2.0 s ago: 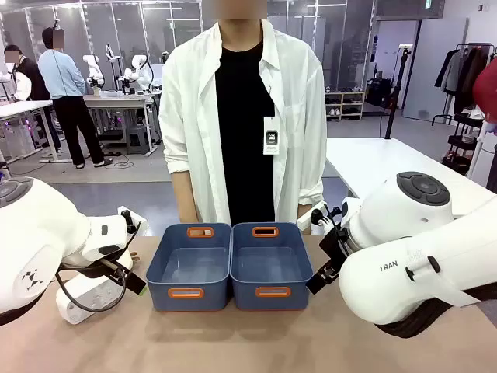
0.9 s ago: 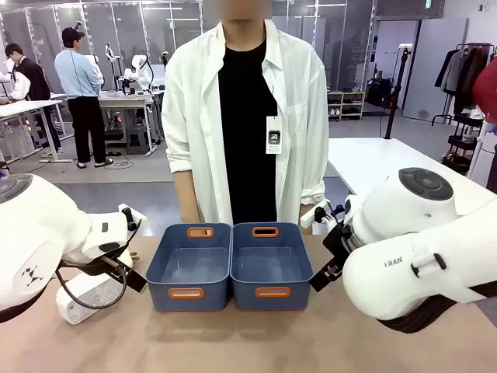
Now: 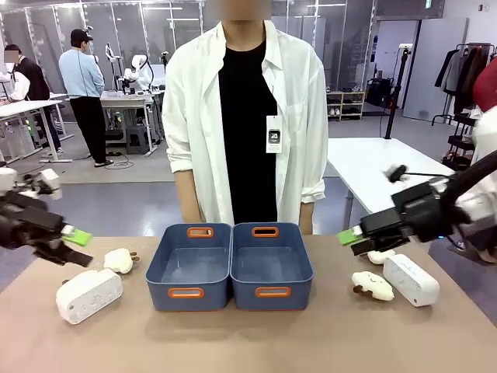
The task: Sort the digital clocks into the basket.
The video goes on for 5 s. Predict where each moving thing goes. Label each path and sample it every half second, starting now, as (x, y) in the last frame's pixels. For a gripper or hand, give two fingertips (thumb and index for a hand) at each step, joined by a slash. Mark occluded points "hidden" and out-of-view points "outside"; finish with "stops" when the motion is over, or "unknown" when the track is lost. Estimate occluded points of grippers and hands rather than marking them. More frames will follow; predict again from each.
white cloud plush toy: (379, 253) (379, 253) (379, 253) (379, 253) (343, 241) (284, 231) (263, 267) stops
hand on the left: (201, 239)/(196, 247) (199, 239)/(193, 247) (198, 238)/(193, 247) (197, 237)/(192, 246) (202, 236)/(196, 246) (203, 235)/(198, 245) (198, 235)/(193, 245) (190, 237)/(185, 246) (183, 240)/(179, 249) (191, 237)/(186, 246) (200, 233)/(194, 242)
hand on the right: (299, 237)/(302, 246) (296, 235)/(299, 244) (330, 235)/(343, 241) (365, 235)/(388, 238) (334, 233)/(347, 245) (279, 221)/(286, 238) (250, 269)/(266, 276) (253, 242)/(265, 247) (270, 218)/(276, 226) (277, 223)/(283, 232) (284, 229)/(290, 238)
robot's left gripper: (85, 243)/(88, 262) outside/(2, 259) outside outside outside outside outside (60, 237)/(36, 234) (91, 298)/(69, 282) (96, 307)/(77, 293) (104, 302)/(90, 293)
robot's right gripper: (356, 250)/(346, 236) (470, 250)/(469, 224) outside outside stops

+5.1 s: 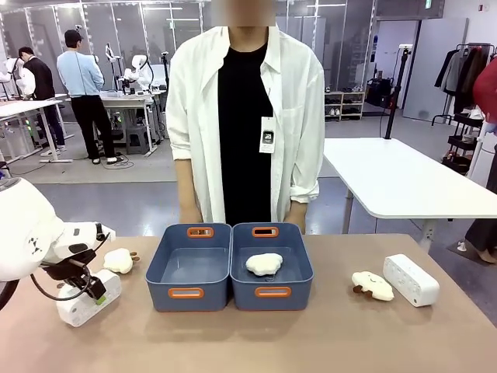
white digital clock: (89, 298) (86, 296) (84, 295) (84, 296) (84, 296) (84, 297) (86, 294) (114, 272) (161, 255) (180, 257) (182, 266)
white cloud plush toy: (120, 260) (121, 260) (136, 250) (207, 221) (269, 264) (269, 271) stops
hand on the left: (201, 232)/(196, 242) (161, 242)/(152, 252) (142, 240)/(129, 251) (208, 209)/(195, 228) (267, 257)/(258, 268) (256, 248)/(246, 257) (212, 210)/(208, 217) (172, 231)/(161, 235) outside outside (234, 232)/(229, 241)
hand on the right: (285, 230)/(291, 239) (291, 230)/(297, 238) (296, 230)/(301, 238) (295, 230)/(300, 239) (296, 228)/(301, 236) (295, 226)/(299, 235) (287, 227)/(293, 238) (277, 226)/(283, 237) (277, 226)/(283, 236) (290, 227)/(295, 237) (315, 230)/(321, 239)
robot's left gripper: (100, 301)/(92, 296) (97, 297)/(83, 291) (98, 297)/(84, 292) (98, 298)/(84, 293) (98, 298)/(84, 293) (98, 298)/(84, 293) (98, 301)/(84, 296) (136, 260)/(117, 259) (195, 242)/(176, 241) (192, 254)/(175, 253) (196, 263)/(176, 262)

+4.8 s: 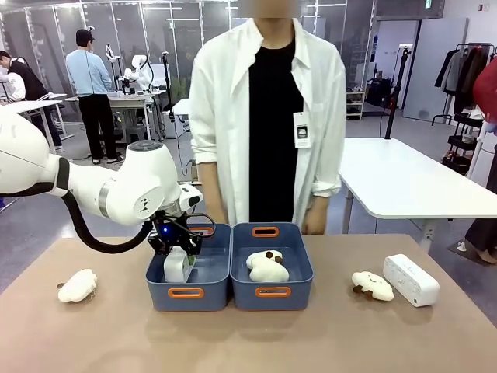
white cloud plush toy: (372, 286) (372, 286) (372, 286) (354, 271) (336, 257) (318, 242) (299, 227) (283, 224) (274, 260) (277, 256) (292, 262)
hand on the left: (226, 233)/(221, 242) (245, 230)/(240, 239) (235, 232)/(230, 242) (229, 231)/(224, 241) (224, 229)/(219, 240) (219, 228)/(213, 239) (213, 227)/(208, 238) (208, 225)/(203, 237) (205, 226)/(200, 237) (202, 229)/(197, 239) (195, 232)/(191, 242)
hand on the right: (303, 229)/(308, 239) (334, 230)/(339, 239) (314, 232)/(320, 241) (306, 227)/(313, 236) (298, 221)/(306, 231) (290, 215)/(299, 226) (282, 209)/(291, 221) (273, 216)/(284, 229) (260, 259)/(276, 270) (252, 229)/(261, 244) (261, 193)/(262, 206)
robot's left gripper: (192, 263)/(175, 262) (201, 260)/(174, 259) (204, 254)/(173, 253) (202, 256)/(172, 255) (203, 249)/(173, 250) (185, 221)/(155, 229) (185, 221)/(155, 229) (181, 214)/(153, 226) (144, 195)/(123, 220) (33, 196)/(43, 231) outside

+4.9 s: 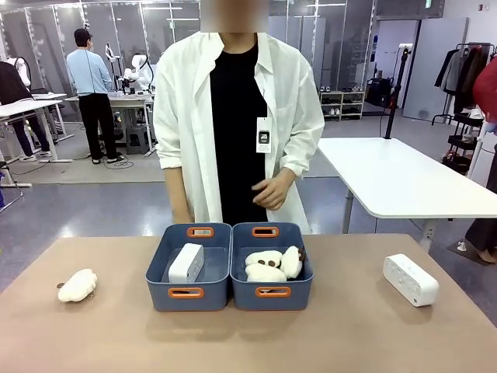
white cloud plush toy: (77, 285) (77, 285) (77, 285) (78, 285) (83, 286) (88, 286) (102, 273) (131, 238) (226, 226) (262, 242) (275, 258)
hand on the left: (194, 230)/(190, 240) (199, 238)/(193, 248) (197, 237)/(192, 247) (189, 239)/(183, 249) (158, 254)/(145, 264) (127, 269)/(108, 278) (117, 263)/(96, 273) (140, 226)/(121, 240) (230, 210)/(220, 226) (262, 229)/(252, 241) (264, 234)/(254, 240)
hand on the right: (253, 188)/(254, 201) (292, 213)/(297, 223) (293, 215)/(298, 225) (293, 218)/(298, 227) (291, 219)/(297, 228) (289, 221)/(296, 229) (288, 222)/(295, 231) (289, 225)/(296, 235) (294, 226)/(300, 235) (299, 226)/(304, 234) (306, 226)/(310, 234)
robot's right gripper: outside outside/(481, 229) (468, 248)/(436, 254) (449, 253)/(417, 258) (447, 257)/(417, 264) (429, 262)/(403, 273) (417, 263)/(391, 272) (409, 264)/(386, 273) (413, 280)/(397, 287) (410, 284)/(402, 287) (413, 280)/(400, 285)

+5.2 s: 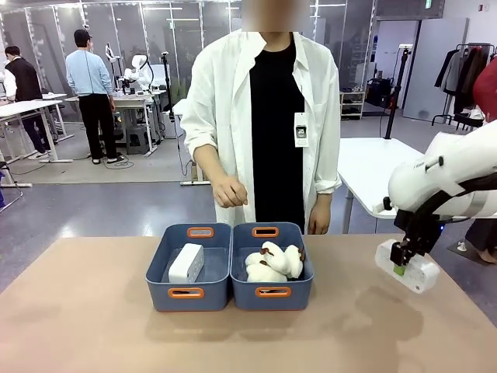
white digital clock: (407, 266) (401, 254) (402, 256) (313, 218) (249, 223) (197, 231) (198, 246) (202, 259) (204, 263) (206, 264) (209, 265)
hand on the left: (246, 201)/(240, 205) (200, 222)/(190, 228) (207, 230)/(201, 240) (193, 230)/(187, 240) (214, 230)/(208, 241) (227, 230)/(222, 241) (213, 229)/(207, 239) (200, 230)/(195, 240) (198, 230)/(193, 240) (199, 230)/(194, 240) (204, 229)/(198, 239)
hand on the right: (310, 227)/(315, 235) (301, 225)/(306, 235) (291, 224)/(298, 233) (294, 221)/(300, 232) (303, 225)/(309, 235) (308, 229)/(314, 238) (297, 231)/(302, 240) (287, 232)/(293, 241) (285, 232)/(291, 241) (286, 231)/(292, 241) (290, 230)/(296, 240)
robot's right gripper: (412, 271)/(399, 276) (405, 256)/(393, 263) (405, 257)/(394, 264) (311, 219)/(303, 227) (224, 226)/(216, 233) (198, 235)/(191, 242) (201, 248)/(194, 258) (203, 243)/(192, 256) (205, 238)/(193, 252) stops

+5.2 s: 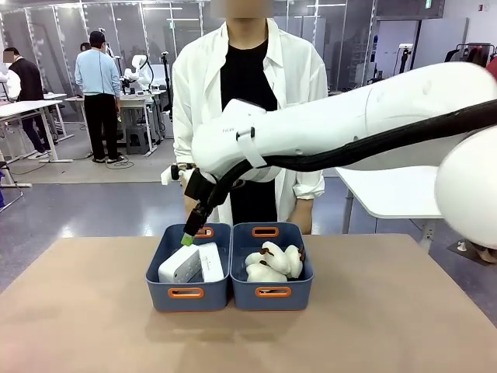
robot's right gripper: (198, 227)/(185, 242) (207, 215)/(192, 220) (208, 215)/(192, 219) (207, 214)/(192, 217) (212, 208)/(197, 204) (235, 204)/(214, 191) (256, 198)/(244, 166) (327, 219)/(327, 178) (419, 247)/(427, 202) (475, 270)/(484, 225) (468, 270)/(477, 225)

